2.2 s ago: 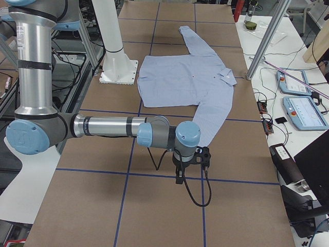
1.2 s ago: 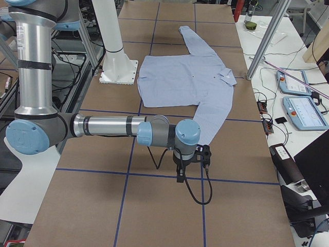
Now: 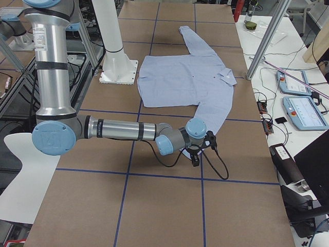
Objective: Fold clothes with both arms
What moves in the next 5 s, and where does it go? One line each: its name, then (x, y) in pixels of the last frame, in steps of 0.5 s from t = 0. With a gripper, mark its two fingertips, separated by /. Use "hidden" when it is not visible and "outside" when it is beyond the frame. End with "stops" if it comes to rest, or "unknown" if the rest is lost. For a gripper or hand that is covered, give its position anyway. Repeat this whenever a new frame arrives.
robot's right gripper: (189, 147)/(194, 163) (192, 147)/(196, 161) (193, 148)/(197, 161) (195, 150)/(198, 160) (195, 150)/(198, 159) (194, 151)/(196, 160) (193, 152)/(195, 160) (194, 155)/(195, 158) (194, 154)/(195, 156) (195, 151)/(195, 152) (199, 137)/(199, 138)

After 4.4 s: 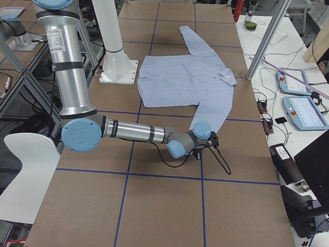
light blue shirt: (191, 84) (190, 83) (190, 82) (189, 79) (189, 77) stops
robot's left gripper: outside outside outside outside outside outside outside outside outside outside (195, 3)/(193, 7)
robot's right gripper: (194, 153)/(194, 153) (198, 141)/(198, 141) (205, 115)/(205, 115) (210, 83)/(210, 83) (211, 63)/(211, 64) (210, 51)/(210, 51) (208, 56)/(208, 56) (206, 55)/(206, 55) (205, 51)/(206, 55) (203, 47)/(205, 56) (203, 53)/(204, 63)

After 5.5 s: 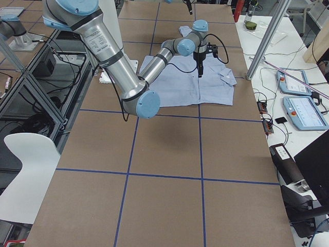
robot's left gripper: (190, 12)/(191, 15) (185, 18)/(188, 22) (183, 23)/(184, 26) (182, 24)/(183, 27) stops
robot's right gripper: (198, 68)/(200, 77) (192, 73)/(195, 83) stops

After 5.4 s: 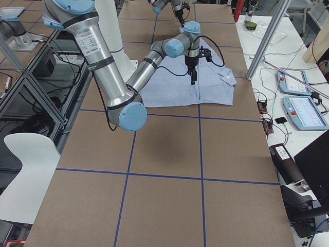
robot's left gripper: (183, 27)/(183, 27) (184, 27)/(184, 27) (191, 29)/(191, 29) (197, 34)/(197, 34) (205, 47)/(205, 47) (209, 50)/(209, 50) (212, 52)/(212, 52) (215, 55)/(215, 55) (213, 59)/(214, 59) (211, 65)/(211, 65) (208, 73)/(208, 73)
robot's right gripper: (190, 75)/(193, 84) (188, 78)/(191, 88) (187, 82)/(189, 91) (185, 85)/(187, 95) (186, 86)/(188, 95) (187, 86)/(189, 95) (187, 86)/(189, 96) (186, 87)/(188, 97) stops

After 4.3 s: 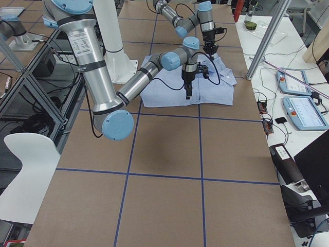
robot's left gripper: (212, 61)/(212, 61) (209, 70)/(209, 70) (205, 75)/(206, 75) (199, 75)/(205, 75) (195, 65)/(200, 66) (187, 47)/(191, 49) (185, 44)/(188, 46) stops
robot's right gripper: (186, 89)/(188, 99) (186, 89)/(188, 99) (188, 88)/(189, 98) (187, 86)/(188, 96) (184, 81)/(185, 92) (173, 84)/(173, 95) (161, 92)/(160, 102) (154, 95)/(153, 105) (151, 98)/(149, 108) (149, 100)/(147, 109) (148, 102)/(147, 109)

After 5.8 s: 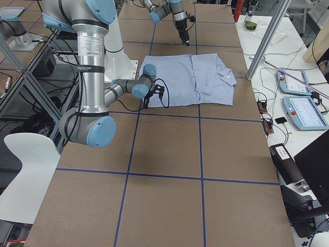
robot's left gripper: (184, 45)/(188, 46) (184, 44)/(188, 46) (184, 44)/(188, 46) (184, 44)/(188, 46) (184, 44)/(188, 46) (177, 46)/(180, 48) (157, 52)/(159, 56) (147, 54)/(150, 59) stops
robot's right gripper: (147, 103)/(146, 108) (147, 103)/(146, 109) (147, 104)/(146, 109) (147, 105)/(146, 107) (147, 104)/(147, 104) (148, 99)/(148, 100) (151, 95)/(151, 95) (153, 93)/(153, 93) stops

